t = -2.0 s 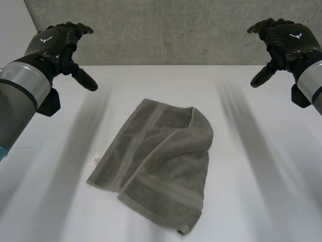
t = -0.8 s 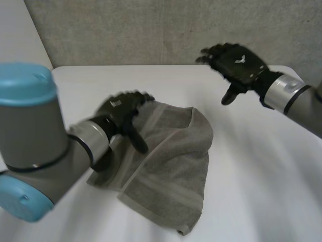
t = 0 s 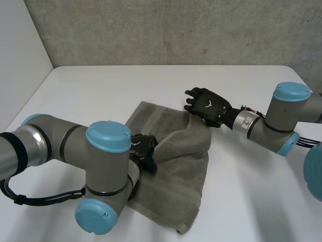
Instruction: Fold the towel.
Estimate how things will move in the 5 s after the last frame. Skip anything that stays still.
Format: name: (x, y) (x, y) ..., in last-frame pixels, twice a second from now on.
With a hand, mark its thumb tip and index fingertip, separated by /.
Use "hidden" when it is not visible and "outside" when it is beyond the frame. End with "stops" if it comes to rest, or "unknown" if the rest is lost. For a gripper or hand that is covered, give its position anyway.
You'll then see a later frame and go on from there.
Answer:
grey towel: (158, 162) (155, 154) (154, 154) (155, 152) (161, 112) (159, 165) (156, 171) (152, 172) (149, 173) stops
left robot hand: (154, 170)/(156, 148) (145, 135)/(148, 116) (141, 143)/(145, 126) (137, 151)/(141, 136) (124, 98)/(129, 76) (121, 157)/(133, 142) (111, 170)/(128, 147) (112, 193)/(131, 150) (113, 197)/(129, 161) (109, 194)/(126, 154) (98, 192)/(111, 164)
right robot hand: (209, 125)/(185, 107) (207, 123)/(181, 101) (202, 125)/(180, 108) (200, 122)/(183, 109) (224, 56)/(207, 34) (214, 168)/(180, 125) (221, 174)/(201, 131) (212, 210)/(189, 180) (208, 197)/(195, 182) (204, 159)/(197, 150) (204, 168)/(194, 142)

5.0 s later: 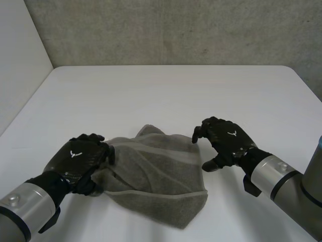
grey towel: (149, 174) (147, 175) (148, 172) (153, 166) (156, 159) (156, 151) (154, 150) (152, 149) (153, 146) (152, 148) (150, 148)
left robot hand: (99, 192)/(112, 163) (95, 195)/(109, 171) (100, 186)/(112, 165) (109, 168)/(119, 149) (117, 155)/(126, 132) (115, 158)/(132, 116) (103, 164)/(119, 119) (117, 188)/(131, 153) (121, 181)/(130, 152) (115, 182)/(123, 157) (110, 178)/(118, 162)
right robot hand: (204, 168)/(194, 142) (205, 169)/(194, 143) (201, 165)/(190, 143) (194, 158)/(183, 142) (193, 151)/(181, 134) (212, 152)/(195, 110) (214, 178)/(189, 138) (199, 160)/(188, 146) (207, 139)/(201, 130) (200, 158)/(191, 137) (195, 158)/(187, 148)

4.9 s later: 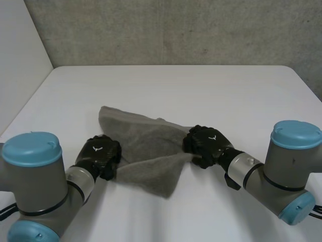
grey towel: (150, 148) (150, 148) (149, 149) (149, 138) (153, 109) (168, 138) stops
left robot hand: (110, 177)/(118, 162) (111, 183)/(119, 162) (110, 176)/(118, 155) (106, 149)/(114, 129) (103, 117)/(115, 91) (118, 170)/(129, 152) (105, 169)/(116, 149) (91, 176)/(99, 157) (97, 174)/(105, 156) (92, 173)/(96, 153) (68, 186)/(79, 165)
right robot hand: (194, 160)/(186, 150) (199, 150)/(192, 141) (197, 152)/(190, 144) (193, 149)/(183, 138) (201, 109)/(188, 94) (207, 167)/(193, 148) (213, 177)/(200, 135) (214, 175)/(209, 144) (203, 178)/(200, 148) (222, 174)/(213, 141) (233, 196)/(216, 161)

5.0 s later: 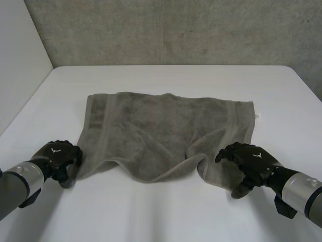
grey towel: (168, 138) (168, 138) (168, 138) (168, 137) (168, 137) (170, 138) (172, 138) (174, 139) (172, 141) stops
left robot hand: (68, 186)/(79, 165) (71, 183)/(80, 163) (73, 177)/(81, 159) (75, 168)/(82, 154) (77, 159)/(82, 148) (76, 158)/(83, 147) (75, 158)/(83, 146) (74, 158)/(83, 145) (72, 174)/(80, 153) (71, 180)/(79, 161) (72, 173)/(78, 158)
right robot hand: (233, 196)/(216, 161) (236, 197)/(219, 163) (239, 197)/(223, 165) (242, 196)/(228, 167) (245, 195)/(233, 170) (261, 178)/(251, 158) (277, 161)/(268, 145) (293, 144)/(286, 133) (277, 155)/(270, 144) (270, 160)/(264, 149) (273, 159)/(266, 149)

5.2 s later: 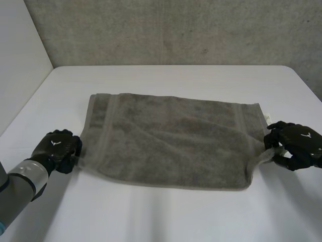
grey towel: (173, 142) (191, 149) (188, 152) stops
left robot hand: (72, 168)/(78, 155) (63, 153)/(70, 147) (86, 189)/(95, 168) (84, 192)/(95, 171) (88, 187)/(98, 171) (89, 175)/(98, 164) (83, 192)/(93, 176) (81, 194)/(94, 168) (82, 196)/(94, 176) (83, 189)/(93, 177) (82, 185)/(91, 177)
right robot hand: (275, 159)/(268, 148) (321, 159)/(317, 146) (302, 160)/(293, 151) (301, 161)/(293, 151) (300, 162)/(292, 152) (300, 162)/(292, 152) (300, 162)/(292, 152) (299, 162)/(291, 153) (299, 163)/(291, 153) stops

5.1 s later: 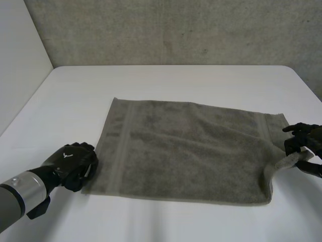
left robot hand: (82, 185)/(91, 177) (85, 193)/(97, 168) (85, 198)/(97, 181) (84, 190)/(93, 183) (87, 192)/(97, 178) (88, 193)/(97, 179) (87, 189)/(95, 180) (86, 190)/(96, 179) (87, 196)/(98, 177) (86, 192)/(97, 181) (84, 179)/(93, 172)

